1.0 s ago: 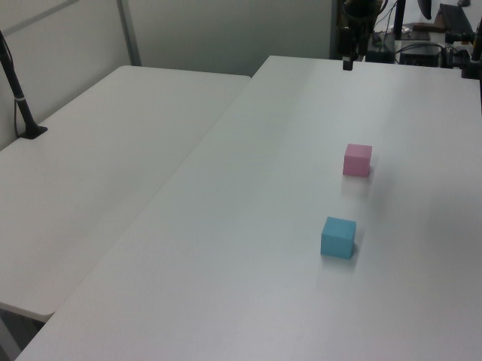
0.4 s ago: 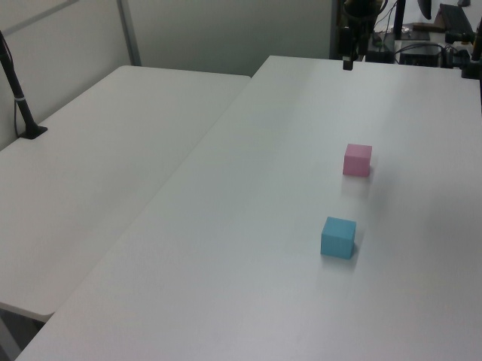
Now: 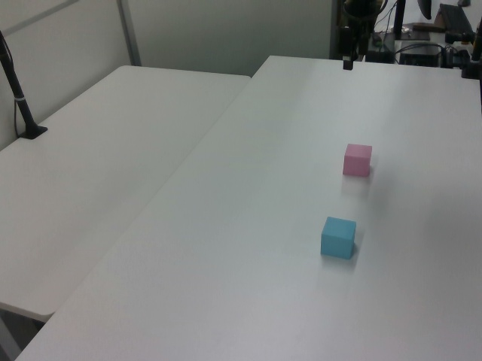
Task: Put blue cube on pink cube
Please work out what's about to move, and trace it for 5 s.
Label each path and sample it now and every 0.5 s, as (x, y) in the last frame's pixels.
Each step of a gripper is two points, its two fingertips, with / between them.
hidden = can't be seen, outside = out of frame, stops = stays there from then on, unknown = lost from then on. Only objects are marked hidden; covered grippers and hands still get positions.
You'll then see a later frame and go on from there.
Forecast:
blue cube: (338, 238) (338, 238) (338, 238) (338, 238) (338, 238) (338, 238) (338, 238) (337, 238) (338, 222) (343, 140) (347, 115)
gripper: (362, 56)/(348, 70) (362, 56)/(348, 70) (360, 61)/(347, 76) (356, 66)/(344, 81) (344, 103)/(335, 122) (345, 143)/(337, 166) (338, 197)/(332, 224) (336, 228)/(331, 256) (336, 218)/(334, 236) (342, 139)/(339, 153) (348, 105)/(345, 115)

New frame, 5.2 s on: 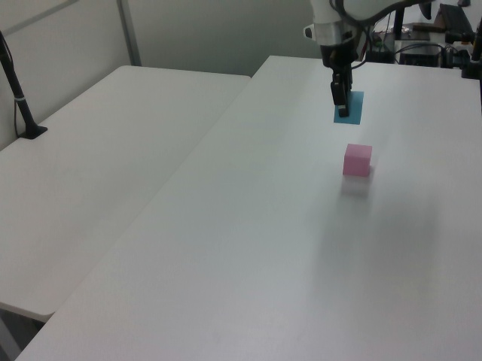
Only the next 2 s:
blue cube: (349, 108) (352, 130) (362, 135) (364, 139) (364, 139)
gripper: (348, 106)/(345, 116) (351, 128)/(349, 139) (362, 135)/(360, 146) (363, 131)/(360, 148) (355, 92)/(347, 109)

